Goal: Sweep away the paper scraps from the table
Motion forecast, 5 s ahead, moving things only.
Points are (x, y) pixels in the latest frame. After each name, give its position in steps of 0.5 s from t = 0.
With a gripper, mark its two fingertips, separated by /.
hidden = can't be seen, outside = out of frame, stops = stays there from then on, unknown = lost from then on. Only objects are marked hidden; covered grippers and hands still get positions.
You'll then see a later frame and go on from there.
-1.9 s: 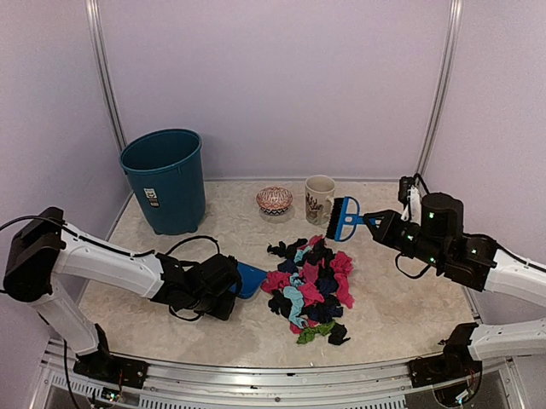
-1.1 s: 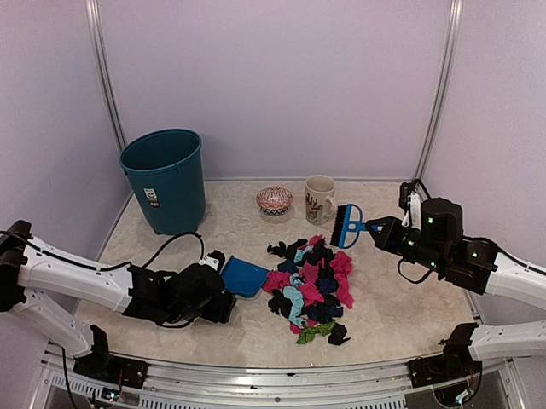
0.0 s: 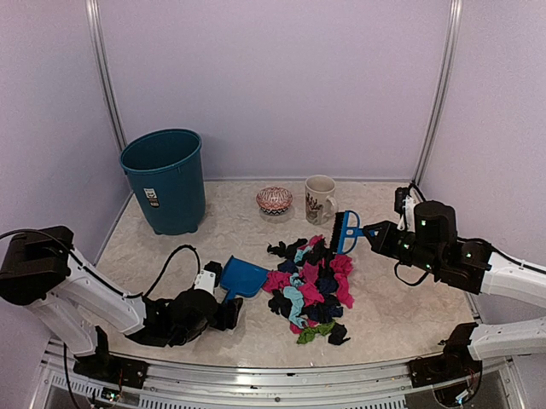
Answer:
blue dustpan: (241, 279) (241, 279) (241, 278) (241, 276) (240, 274) (240, 306) (244, 334) (259, 345) (275, 343) (278, 335) (278, 328)
blue hand brush: (347, 233) (348, 235) (347, 233) (347, 233) (354, 227) (346, 256) (350, 275) (367, 278) (365, 286) (344, 294) (324, 299)
robot's left gripper: (214, 293)/(241, 300) (219, 295)/(241, 301) (225, 298)/(235, 301) (228, 297)/(233, 299) (224, 292)/(229, 294) (216, 313)/(222, 315) (215, 347)/(220, 352) (231, 351)/(235, 356) (249, 348)/(253, 353) (250, 339)/(254, 344) (252, 334)/(257, 339)
robot's right gripper: (365, 229)/(366, 230) (366, 232)/(367, 233) (365, 231)/(366, 231) (365, 230)/(366, 230) (370, 224)/(371, 224) (360, 235)/(361, 234) (360, 258)/(361, 258) (381, 260)/(382, 259) (372, 273)/(373, 272) (344, 281)/(345, 280) (322, 290)/(323, 289)

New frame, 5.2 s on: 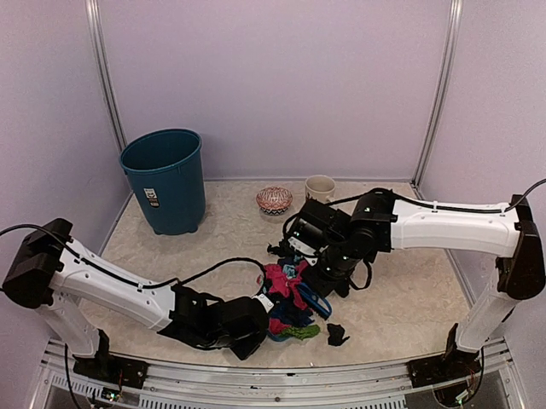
blue dustpan: (276, 325) (268, 318) (261, 313) (256, 311) (254, 309) (248, 299) (241, 288) (235, 275) (230, 234) (197, 174) (173, 150)
blue hand brush: (316, 299) (323, 275) (310, 265) (281, 268) (274, 266) (288, 249) (309, 244) (318, 245) stops
pile of colourful paper scraps: (299, 286) (295, 283) (293, 281) (292, 282) (292, 283) (292, 282) (292, 279) (292, 275) (298, 276) stops
green paper scrap: (300, 331) (292, 323) (285, 318) (279, 316) (276, 320) (269, 313) (255, 314) stops
robot's left gripper: (254, 331)/(258, 336) (249, 324)/(254, 328) (238, 324)/(242, 327) (234, 323)/(239, 327) (234, 319)/(238, 323) (229, 312)/(234, 315) (224, 301)/(229, 303) (218, 286)/(223, 288) (217, 255)/(223, 257) (185, 191)/(191, 193) (145, 160)/(151, 161)
robot's right gripper: (313, 286)/(314, 285) (323, 261)/(325, 260) (303, 241)/(304, 240) (273, 256)/(274, 255) (273, 259)/(274, 258) (289, 237)/(290, 236) (314, 235)/(315, 234) (324, 236)/(325, 235) stops

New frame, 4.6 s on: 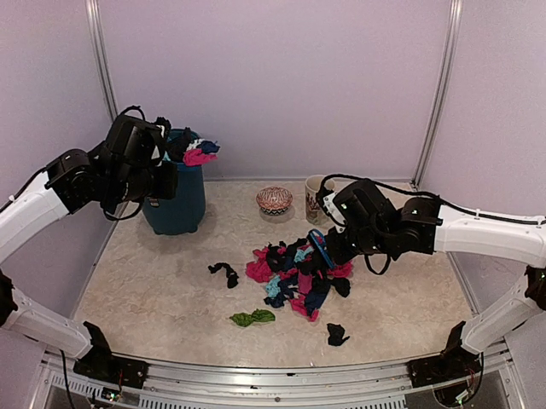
blue dustpan: (185, 156) (168, 147) (156, 139) (144, 127) (144, 122) (146, 117) (153, 119) (162, 127) (171, 134) (178, 134) (185, 134)
blue hand brush: (322, 248) (320, 249) (323, 252) (324, 256) (324, 256) (324, 256) (324, 256) (323, 256) (322, 256) (297, 257) (270, 257)
robot's left gripper: (169, 176)/(175, 177) (148, 158)/(154, 159) (142, 153)/(148, 155) (137, 143)/(141, 147) (147, 148)/(148, 153) (143, 140)/(145, 145) (159, 136)/(163, 140) (150, 147)/(155, 147) (157, 154)/(159, 151) (155, 141)/(156, 138) (165, 154)/(168, 153)
robot's right gripper: (329, 240)/(331, 239) (326, 240)/(327, 239) (330, 243)/(332, 243) (330, 248)/(331, 247) (334, 247)/(335, 247) (333, 248)/(334, 247) (333, 246)/(334, 245) (333, 246)/(334, 245) (331, 248)/(332, 247) (329, 248)/(330, 247) (286, 247)/(287, 247)

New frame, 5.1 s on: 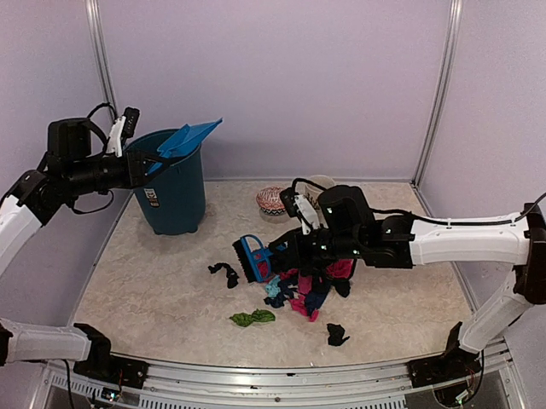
blue dustpan: (185, 141) (186, 159) (188, 175) (193, 181) (200, 190) (194, 205) (200, 235) (211, 269) (222, 289) (236, 298) (246, 302)
blue hand brush: (255, 257) (228, 256) (215, 255) (258, 259) (251, 263) (240, 308) (265, 304) (286, 284) (292, 260) (293, 231) (288, 221)
green paper scrap: (253, 318) (253, 318) (253, 318) (253, 318) (253, 318) (254, 318) (280, 314) (294, 307) (294, 302) (289, 301) (287, 300)
robot's left gripper: (163, 163)/(167, 163) (158, 183)/(162, 184) (161, 199)/(165, 201) (165, 203)/(169, 205) (174, 209)/(178, 211) (169, 223)/(174, 224) (178, 253)/(183, 253) (195, 289)/(200, 290) (203, 314)/(209, 315) (214, 320)/(220, 322) (223, 318)/(229, 320)
robot's right gripper: (271, 248)/(272, 247) (221, 242)/(222, 242) (229, 247)/(230, 247) (273, 254)/(274, 255) (276, 244)/(277, 245) (245, 300)/(246, 299) (276, 289)/(278, 289) (301, 272)/(302, 272) (307, 240)/(308, 240) (304, 209)/(305, 208) (291, 217)/(291, 216)

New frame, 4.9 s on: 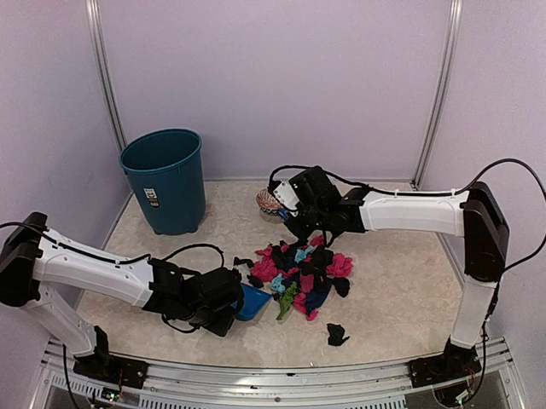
blue hand brush: (289, 219) (279, 236) (270, 252) (261, 269) (240, 252) (224, 242) (235, 266) (250, 267) (256, 249) (277, 232) (272, 251)
pile of colourful paper scraps: (302, 273) (302, 274) (299, 278) (296, 281) stops
robot's right gripper: (293, 217)/(294, 216) (280, 233)/(281, 232) (267, 255)/(267, 253) (265, 261)/(266, 259) (253, 218)/(254, 217) (226, 232)/(227, 231) (245, 255)/(246, 254) (257, 263)/(257, 261) (268, 239)/(269, 238) (288, 226)/(289, 225) (277, 251)/(277, 250)

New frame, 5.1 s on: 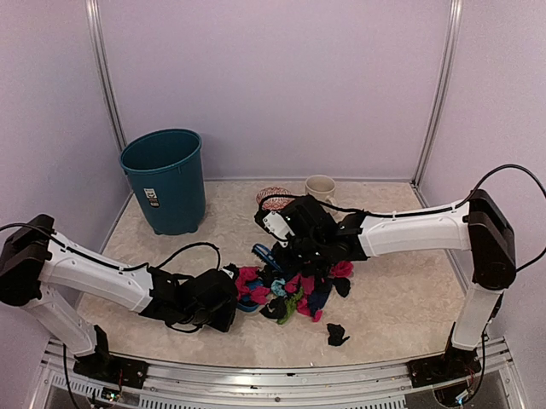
blue dustpan: (247, 294) (250, 292) (250, 287) (245, 270) (240, 250) (228, 201) (192, 165) (158, 154) (145, 141) (135, 132) (128, 122)
blue hand brush: (270, 257) (259, 258) (281, 243) (305, 237) (325, 234) (334, 235) (336, 238) (341, 247) (346, 247) stops
pile of colourful paper scraps: (296, 283) (296, 283) (298, 282) (304, 281) (309, 280) stops
robot's left gripper: (227, 310)/(232, 312) (231, 308)/(236, 310) (233, 303)/(238, 305) (228, 291)/(233, 293) (224, 270)/(230, 272) (211, 223)/(217, 225) (182, 185)/(188, 186) (141, 166)/(147, 166) (134, 157)/(139, 158) (127, 150)/(131, 153) (123, 143)/(126, 147)
robot's right gripper: (273, 253)/(274, 252) (267, 250)/(268, 249) (283, 235)/(284, 234) (315, 227)/(317, 227) (331, 230)/(332, 229) (342, 231)/(343, 230) (345, 232)/(346, 231) (348, 240)/(349, 240) (355, 242)/(356, 241) (359, 242)/(360, 241) (359, 245)/(360, 244)

